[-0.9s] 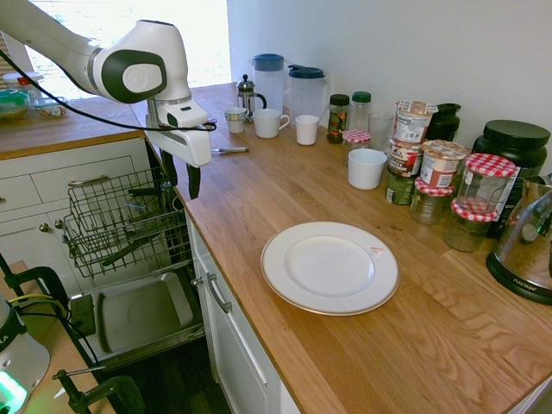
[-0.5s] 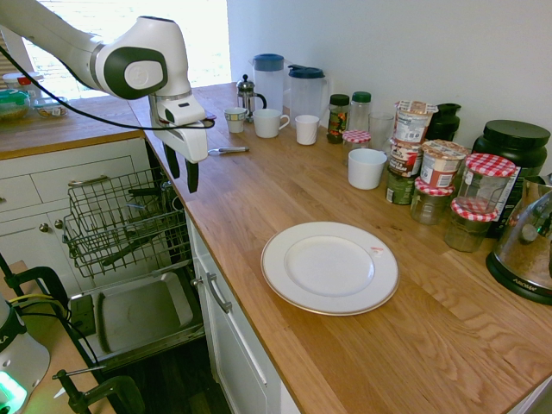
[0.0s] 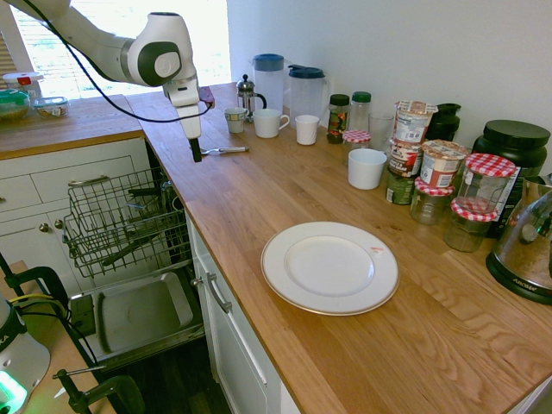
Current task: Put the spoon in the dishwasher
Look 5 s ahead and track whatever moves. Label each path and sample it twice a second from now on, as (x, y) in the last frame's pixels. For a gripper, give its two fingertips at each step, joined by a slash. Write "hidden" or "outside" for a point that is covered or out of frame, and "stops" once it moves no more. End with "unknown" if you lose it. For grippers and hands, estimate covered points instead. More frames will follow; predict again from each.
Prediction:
metal spoon: (219, 150) (219, 150) (219, 150) (219, 150) (219, 150) (218, 151) (219, 150) (198, 151) (163, 153) (129, 159) (108, 188)
gripper: (200, 159)/(196, 146) (208, 151)/(207, 139) (215, 152)/(214, 142) (218, 157)/(218, 147) (216, 157)/(215, 149) (216, 156)/(216, 151) (216, 152)/(216, 152) (201, 132)/(201, 131) (158, 146)/(158, 146) (121, 161)/(121, 161) (105, 184)/(105, 184)

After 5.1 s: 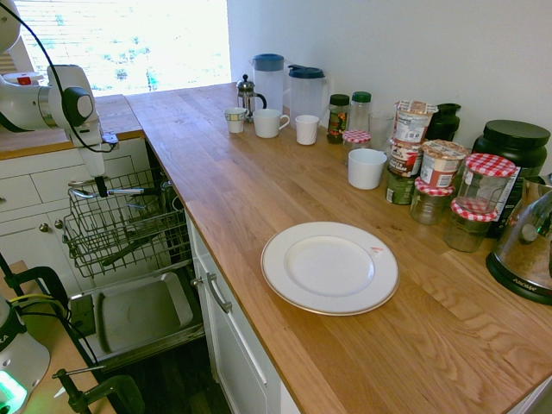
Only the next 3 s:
metal spoon: (106, 192) (108, 199) (121, 222) (129, 238) (131, 239) stops
gripper: (105, 188)/(104, 187) (105, 200)/(105, 200) (122, 226)/(121, 225) (127, 237)/(126, 236) (129, 235)/(128, 234) (128, 233)/(126, 230) (117, 213)/(113, 206)

